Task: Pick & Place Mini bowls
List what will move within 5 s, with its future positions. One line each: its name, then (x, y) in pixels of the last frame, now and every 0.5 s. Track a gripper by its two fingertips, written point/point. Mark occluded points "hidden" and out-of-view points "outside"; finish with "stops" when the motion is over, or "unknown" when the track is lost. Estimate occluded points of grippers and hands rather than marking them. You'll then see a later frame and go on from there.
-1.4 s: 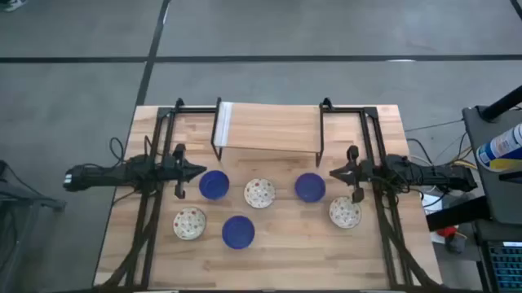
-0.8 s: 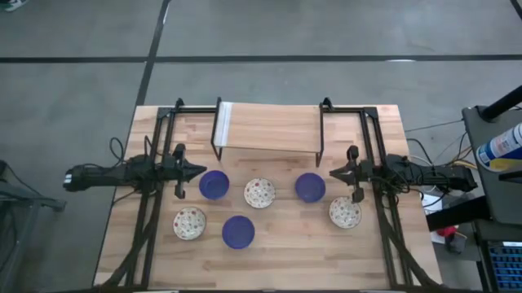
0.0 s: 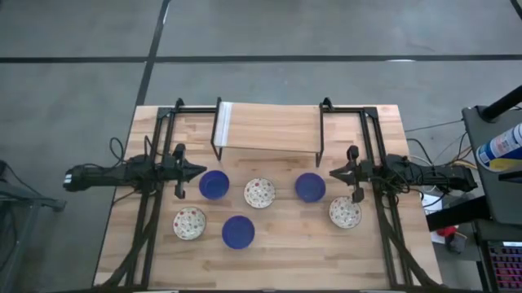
robot's right gripper: (329, 174)/(329, 173) (331, 171)/(331, 170) (336, 173)/(335, 172) (340, 184)/(340, 183) (327, 200)/(326, 199) (331, 217)/(332, 216) (333, 236)/(333, 235) (341, 237)/(342, 233) (342, 231)/(344, 224) (344, 227)/(345, 222) (343, 225)/(343, 225)

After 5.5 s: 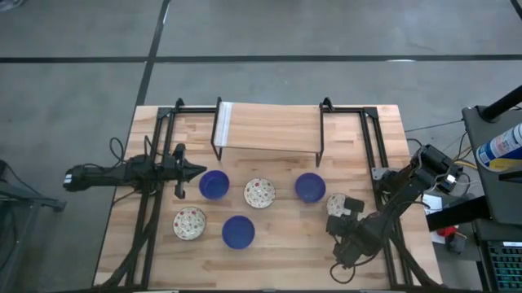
white floral mini bowl: (342, 209) (324, 195) (309, 174) (300, 146) (300, 125) (297, 129) (303, 126) stops
robot's right gripper: (339, 223)/(339, 223) (324, 214)/(324, 214) (306, 190)/(306, 190) (299, 162)/(299, 161) (299, 140)/(299, 140) (298, 143)/(298, 143) (304, 141)/(304, 141) stops

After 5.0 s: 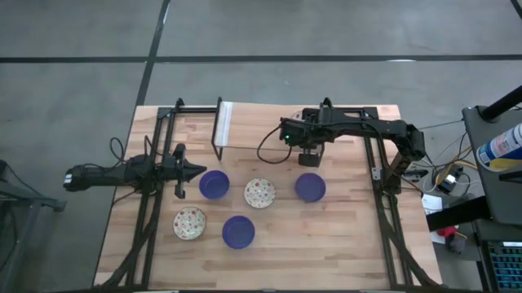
robot's right gripper: (305, 140)/(305, 140) (304, 141)/(305, 137) (301, 135)/(301, 131) (289, 151)/(289, 146) (274, 184)/(273, 180) (267, 202)/(265, 196) (264, 210)/(261, 204) (264, 216)/(261, 211) (264, 211)/(262, 206) stops

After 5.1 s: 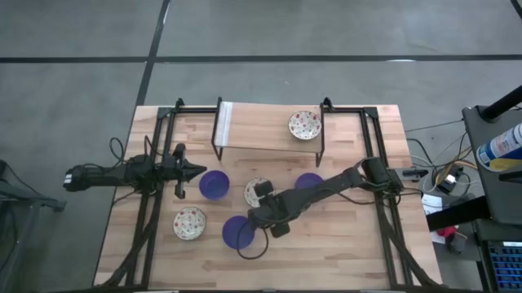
white floral mini bowl: (259, 193) (259, 195) (258, 196) (258, 190) (264, 175) (278, 145) (290, 130) (300, 119) (303, 120) stops
robot's right gripper: (265, 210)/(263, 205) (264, 207)/(263, 206) (263, 207)/(263, 207) (260, 208)/(260, 208) (271, 191)/(271, 191) (280, 164)/(280, 164) (289, 132)/(289, 132) (296, 126)/(296, 126) (299, 132)/(299, 132) stops

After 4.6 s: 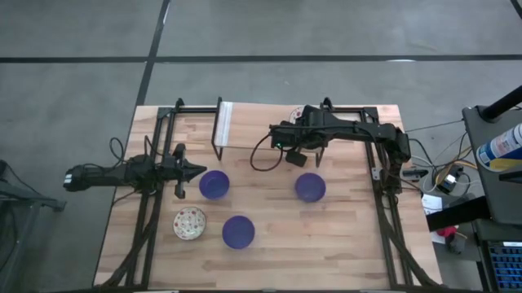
robot's right gripper: (301, 134)/(301, 134) (300, 135)/(300, 135) (301, 138)/(301, 138) (301, 138)/(301, 138) (300, 139)/(301, 136) (300, 139)/(302, 135) (301, 138)/(303, 134) (300, 143)/(302, 139) (300, 141)/(301, 137) (284, 152)/(285, 148) (270, 174)/(270, 170)

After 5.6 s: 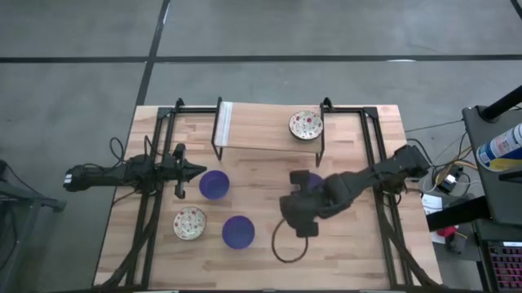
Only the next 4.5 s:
blue mini bowl: (310, 187) (310, 187) (310, 187) (310, 187) (307, 189) (292, 196) (277, 180) (260, 160) (259, 129) (263, 122)
robot's right gripper: (290, 203)/(290, 203) (307, 209)/(307, 203) (309, 207)/(309, 199) (309, 203)/(309, 196) (310, 201)/(310, 201) (296, 211)/(296, 211) (278, 209)/(278, 209) (263, 182)/(263, 182) (260, 147)/(260, 147) (263, 137)/(263, 137)

